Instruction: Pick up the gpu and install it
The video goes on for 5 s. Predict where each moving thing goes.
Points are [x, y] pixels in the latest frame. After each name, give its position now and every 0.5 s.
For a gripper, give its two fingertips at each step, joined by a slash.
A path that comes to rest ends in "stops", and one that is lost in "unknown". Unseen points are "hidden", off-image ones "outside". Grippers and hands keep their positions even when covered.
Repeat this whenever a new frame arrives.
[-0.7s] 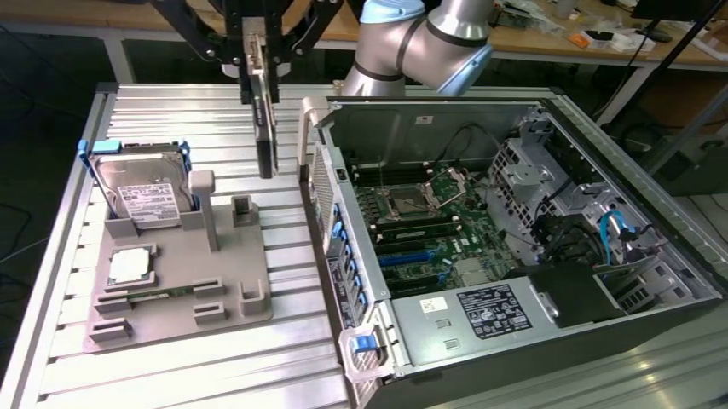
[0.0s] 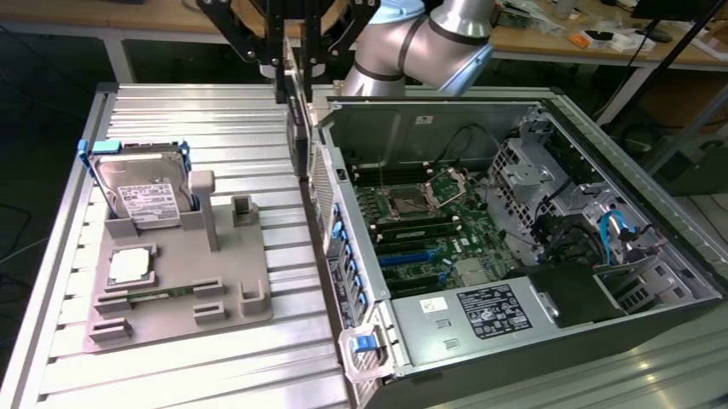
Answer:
graphics card with black fan: [296, 106] [310, 106] [325, 107] [340, 107] [352, 107] [366, 107] [381, 106] [397, 106] [413, 105] [428, 105] [442, 105]
gripper: [301, 96]/[282, 97] [316, 97]/[298, 98] [330, 98]/[312, 99] [345, 98]/[327, 99] [358, 99]/[341, 100] [369, 99]/[352, 100] [386, 99]/[370, 99] [405, 99]/[389, 99] [422, 98]/[406, 99] [435, 98]/[420, 99] [448, 98]/[434, 99]

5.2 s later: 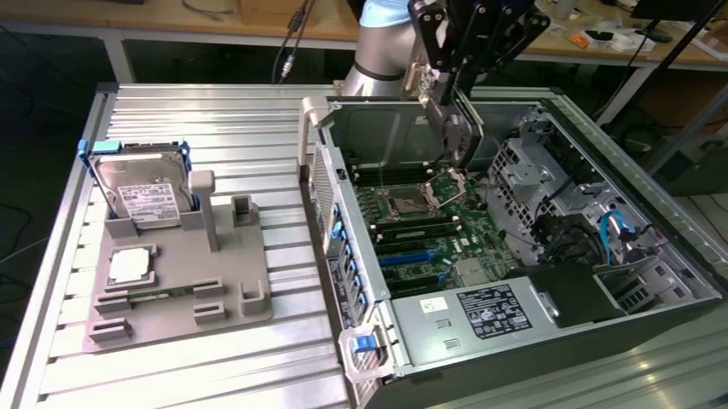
graphics card with black fan: [447, 105] [460, 104] [473, 103] [484, 103] [488, 104] [490, 105] [492, 105] stops
gripper: [455, 98]/[441, 99] [472, 98]/[458, 99] [484, 98]/[471, 99] [497, 98]/[484, 99] [500, 98]/[488, 99] [503, 98]/[491, 99] [506, 98]/[494, 99] [509, 97]/[499, 100] stops

